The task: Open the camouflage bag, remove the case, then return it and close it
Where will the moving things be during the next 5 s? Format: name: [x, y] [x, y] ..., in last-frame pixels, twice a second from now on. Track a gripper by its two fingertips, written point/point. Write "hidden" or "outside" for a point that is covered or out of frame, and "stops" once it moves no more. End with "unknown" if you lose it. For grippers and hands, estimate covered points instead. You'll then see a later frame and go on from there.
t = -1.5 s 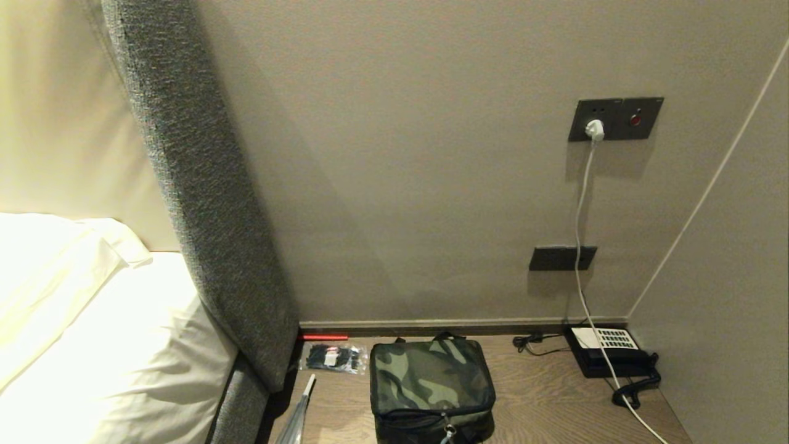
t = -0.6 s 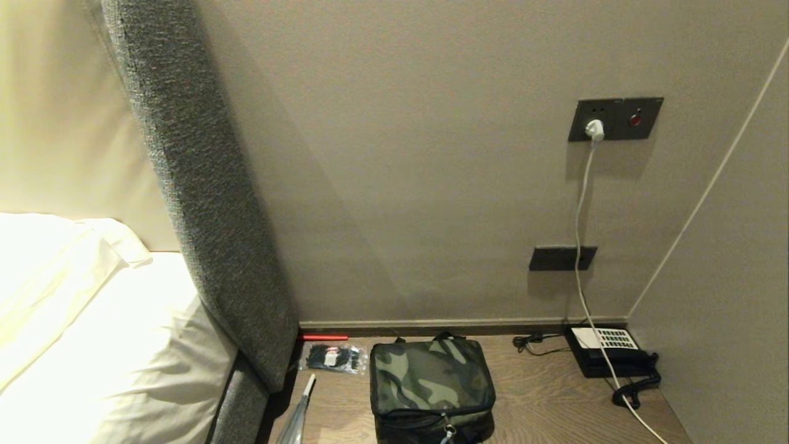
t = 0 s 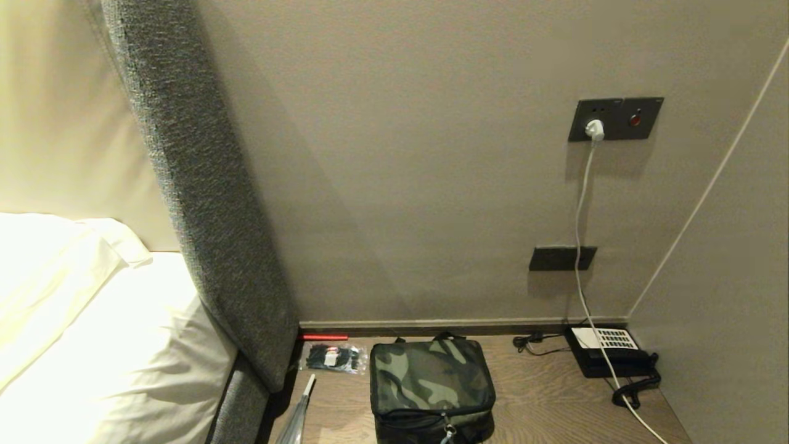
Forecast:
camouflage bag: [433, 395] [433, 383] [433, 372] [433, 359] [433, 343] [434, 327] [435, 312] [437, 299] [439, 289] stops

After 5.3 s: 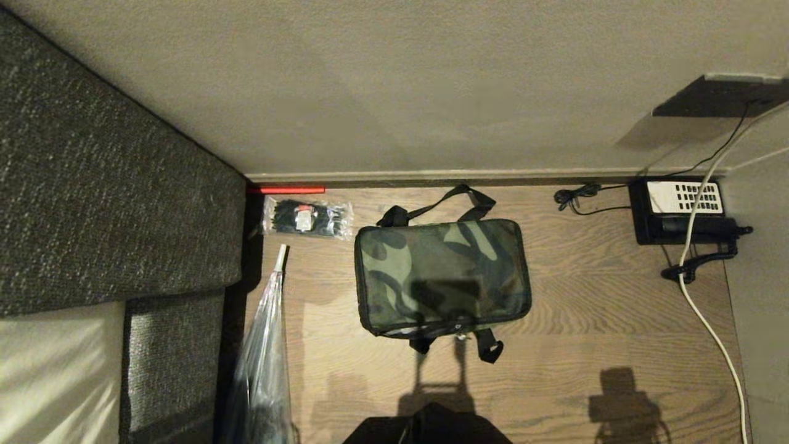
camouflage bag: [443, 279] [446, 248] [444, 245] [425, 228] stops
robot's right gripper: outside outside outside outside outside outside outside outside [758, 338]/[759, 338] [555, 283]/[556, 283] [485, 302]/[486, 302]

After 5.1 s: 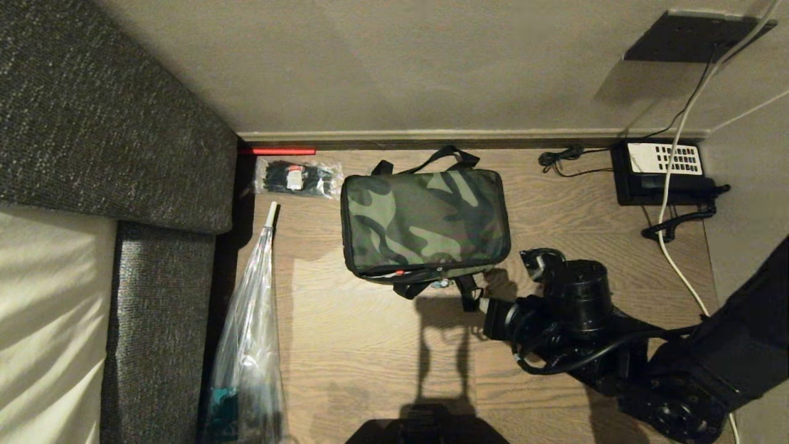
robot's right gripper: [480, 306]/[484, 306] [437, 297]/[468, 298] [415, 289]/[452, 288] [415, 294]/[454, 282] [412, 290]/[452, 280] [423, 289]/[442, 282] [436, 287]/[437, 286] [451, 290]/[452, 289] [474, 289]/[475, 288] [494, 290]/[495, 289] [508, 291]/[509, 291]

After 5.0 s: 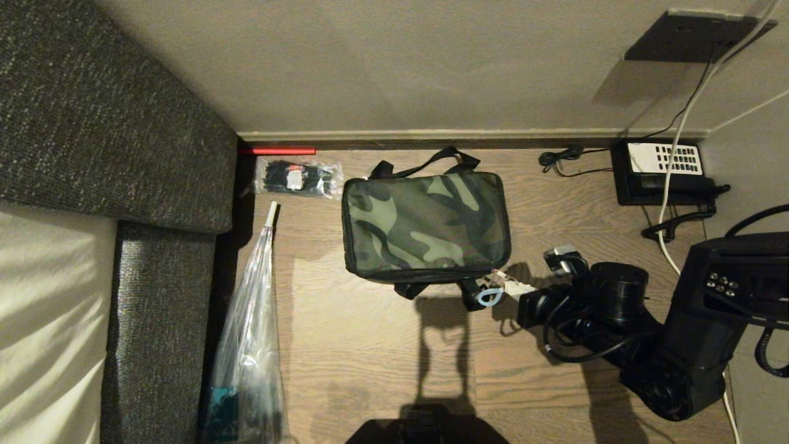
robot's right gripper: [508, 291]/[509, 291] [519, 281]/[520, 281] [527, 282]/[528, 282] [526, 272]/[527, 271] [525, 262]/[526, 261] [516, 250]/[517, 250] [517, 250]/[518, 249] [519, 251]/[520, 251] [522, 247]/[523, 246] [527, 237]/[528, 236] [527, 235]/[528, 234]

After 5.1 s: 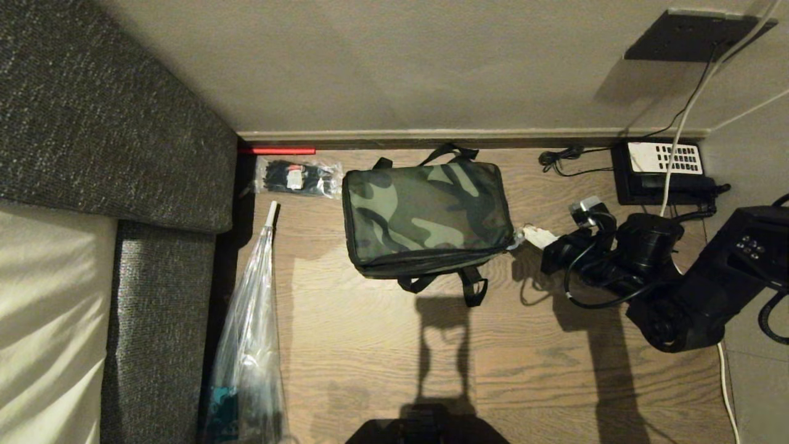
robot's right gripper: [526, 233]/[527, 232] [522, 221]/[523, 221] [517, 214]/[518, 213] [513, 205]/[514, 205] [511, 197]/[512, 197] [509, 188]/[510, 188] [508, 181]/[509, 180] [505, 175]/[506, 175] [501, 167]/[503, 167] [492, 184]/[513, 177] [518, 197]/[547, 192]

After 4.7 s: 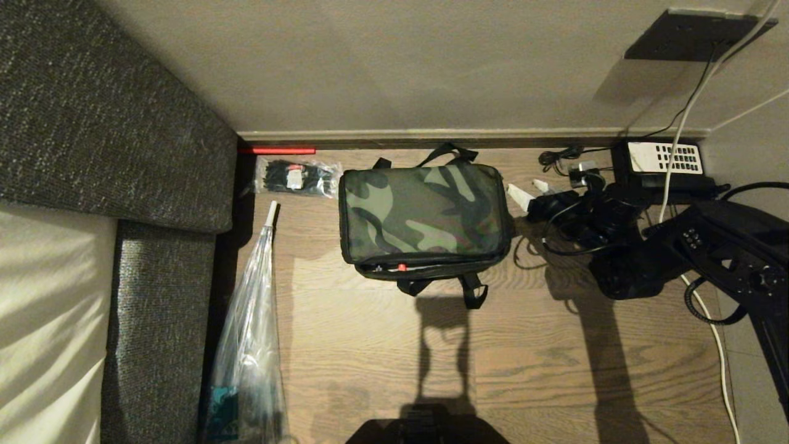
robot's right gripper: [506, 190]/[532, 183] [526, 197]/[554, 201] [511, 195]/[531, 221] [489, 200]/[512, 226] [478, 207]/[505, 229] [467, 211]/[493, 233] [474, 168]/[487, 209] [469, 192]/[493, 219] [464, 222]/[494, 237] [458, 233]/[488, 247] [453, 213]/[477, 238]

